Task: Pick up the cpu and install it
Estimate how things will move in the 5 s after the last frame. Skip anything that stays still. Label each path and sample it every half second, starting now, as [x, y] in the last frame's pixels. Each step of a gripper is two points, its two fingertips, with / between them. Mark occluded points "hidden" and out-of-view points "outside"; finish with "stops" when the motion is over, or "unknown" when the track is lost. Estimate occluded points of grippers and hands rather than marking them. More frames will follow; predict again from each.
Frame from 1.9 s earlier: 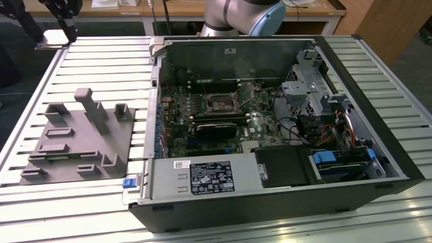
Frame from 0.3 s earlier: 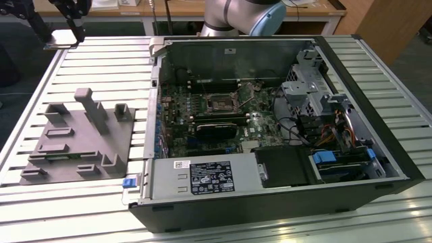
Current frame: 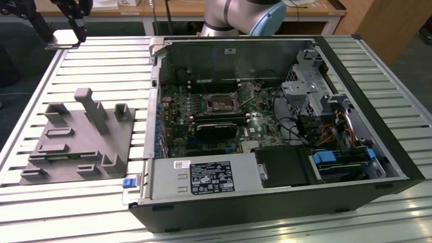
square silver CPU chip: [63, 39] [66, 39] [69, 39] [71, 39] [77, 39] [83, 39] [88, 39] [95, 39] [100, 39] [105, 39] [109, 39]
gripper: [84, 70]/[55, 72] [86, 70]/[57, 72] [89, 70]/[60, 72] [91, 70]/[62, 72] [95, 70]/[66, 71] [101, 69]/[73, 71] [107, 69]/[78, 71] [111, 68]/[83, 70] [117, 68]/[89, 70] [122, 67]/[94, 69] [126, 67]/[98, 69]

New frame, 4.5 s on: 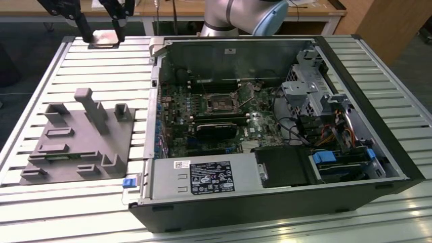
square silver CPU chip: [105, 39] [109, 39] [114, 39] [119, 39] [123, 39] [128, 39] [135, 39] [141, 39] [149, 39] [159, 39] [172, 38]
gripper: [122, 67]/[94, 69] [126, 67]/[98, 69] [130, 67]/[102, 69] [135, 66]/[107, 68] [139, 66]/[112, 68] [143, 66]/[116, 68] [149, 65]/[121, 67] [155, 65]/[128, 67] [163, 64]/[136, 66] [172, 64]/[146, 65] [186, 62]/[160, 64]

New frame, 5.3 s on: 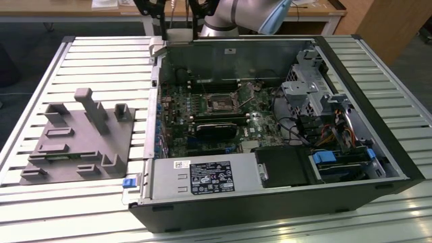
square silver CPU chip: [180, 37] [185, 35] [192, 34] [203, 34] [214, 34] [225, 34] [232, 34] [238, 34] [244, 34] stops
gripper: [191, 60]/[166, 62] [195, 57]/[170, 59] [200, 54]/[177, 56] [212, 53]/[189, 54] [223, 51]/[200, 53] [233, 50]/[211, 51] [244, 49]/[222, 50] [252, 48]/[230, 49] [254, 48]/[233, 49] stops

